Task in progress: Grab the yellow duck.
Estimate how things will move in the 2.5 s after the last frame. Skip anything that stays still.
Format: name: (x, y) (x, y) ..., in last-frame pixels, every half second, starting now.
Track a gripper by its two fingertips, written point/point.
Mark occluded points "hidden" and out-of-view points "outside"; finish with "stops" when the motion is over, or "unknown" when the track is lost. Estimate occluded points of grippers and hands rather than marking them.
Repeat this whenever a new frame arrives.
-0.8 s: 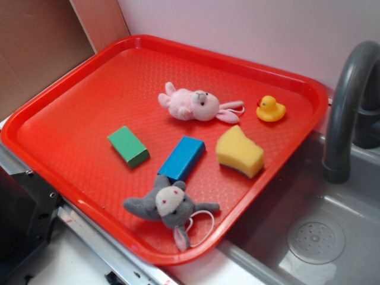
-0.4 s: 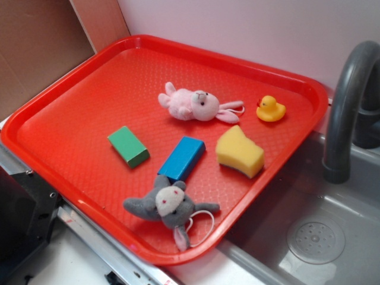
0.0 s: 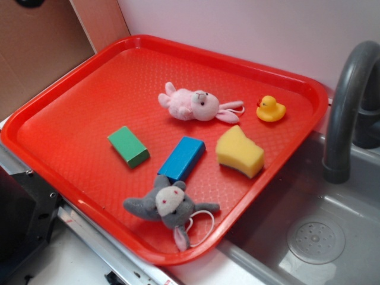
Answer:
robot's right gripper: outside outside (228, 10)/(222, 55) (268, 52)/(263, 93) (277, 87)/(270, 123) (274, 94)/(272, 120)

